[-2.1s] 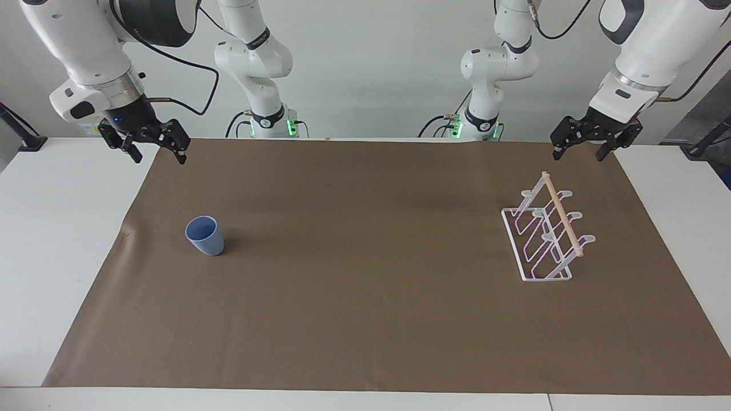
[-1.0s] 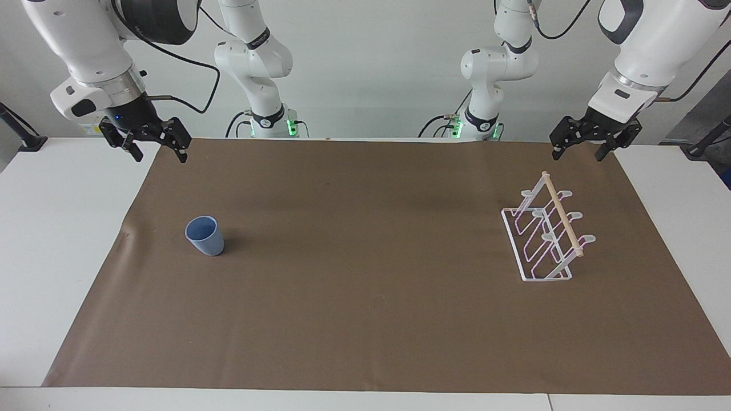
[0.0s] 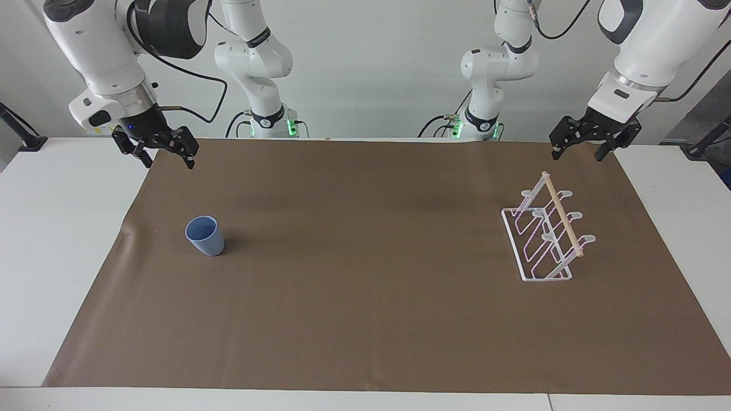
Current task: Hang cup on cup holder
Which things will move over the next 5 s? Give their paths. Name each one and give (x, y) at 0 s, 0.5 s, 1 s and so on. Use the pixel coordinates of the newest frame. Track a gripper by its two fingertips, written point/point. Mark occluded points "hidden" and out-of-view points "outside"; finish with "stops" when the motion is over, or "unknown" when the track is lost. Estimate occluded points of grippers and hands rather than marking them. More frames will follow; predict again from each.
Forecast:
robot's right gripper: (151, 165)/(190, 166) (163, 184)/(200, 185) (178, 203)/(213, 204) (190, 225)/(224, 224) (192, 226)/(226, 226) (204, 229)/(237, 228) (210, 227)/(241, 226) (216, 229)/(235, 228) (221, 229)/(224, 229) (220, 231)/(222, 231) (209, 232)/(211, 232)

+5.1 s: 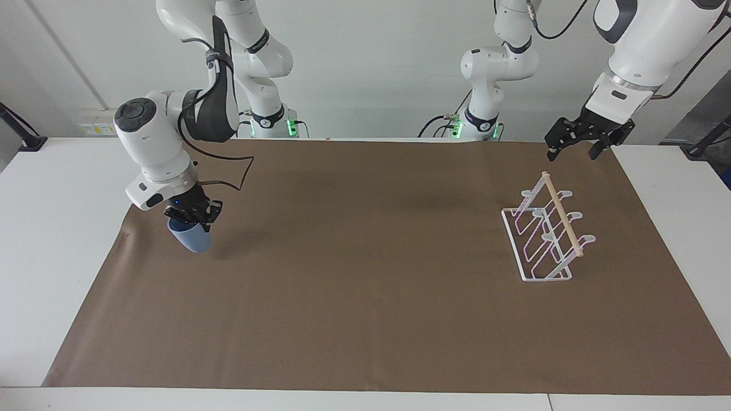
blue cup: (190, 233) (183, 211) (207, 189) (245, 180) (270, 172) (309, 156) (340, 144) (384, 136) (412, 128) stops
robot's left gripper: (553, 157)/(593, 155) (542, 156)/(573, 153) (524, 153)/(546, 145) (495, 146)/(502, 135) (467, 143)/(465, 126) (463, 155)/(446, 127) (431, 152)/(417, 122) (417, 149)/(405, 120) (422, 152)/(408, 124) stops
robot's right gripper: (206, 230)/(208, 230) (194, 207)/(197, 207) (224, 179)/(226, 179) (263, 168)/(265, 167) (294, 153)/(295, 152) (339, 132)/(340, 131) (379, 125)/(381, 123) (405, 120)/(406, 119) (425, 116)/(427, 114) stops

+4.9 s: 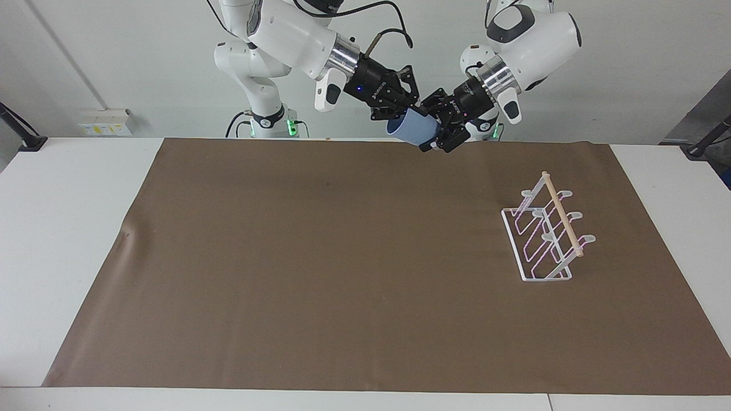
blue cup: (413, 127) (416, 125) (425, 136) (456, 154) (480, 162) (537, 183) (551, 204) (559, 218) stops
robot's left gripper: (420, 151)/(410, 129) (421, 150)/(412, 129) (443, 165)/(437, 146) (480, 178)/(478, 162) (506, 181)/(512, 165) (551, 204)/(560, 187) (569, 225)/(579, 206) (570, 235)/(581, 217) stops
robot's right gripper: (425, 116)/(426, 114) (406, 129)/(426, 110) (397, 132)/(426, 107) (366, 153)/(400, 130) (310, 164)/(346, 149) (227, 164)/(269, 157) (187, 153)/(228, 150) (166, 147)/(206, 148) (154, 151)/(195, 152) stops

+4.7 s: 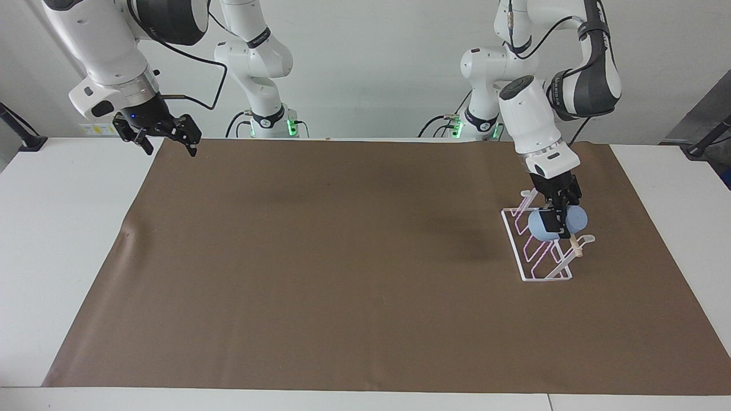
blue cup: (557, 223) (564, 222) (562, 226) (557, 230) (555, 235) (538, 246) stops
robot's left gripper: (569, 239)/(580, 221) (577, 238)/(588, 219) (574, 244)/(585, 225) (568, 247)/(580, 229) (574, 249)/(586, 229) (576, 249)/(589, 227) (570, 249)/(584, 227) (571, 237)/(594, 218) (563, 197)/(599, 185) (558, 164)/(598, 160) (555, 160)/(594, 157)

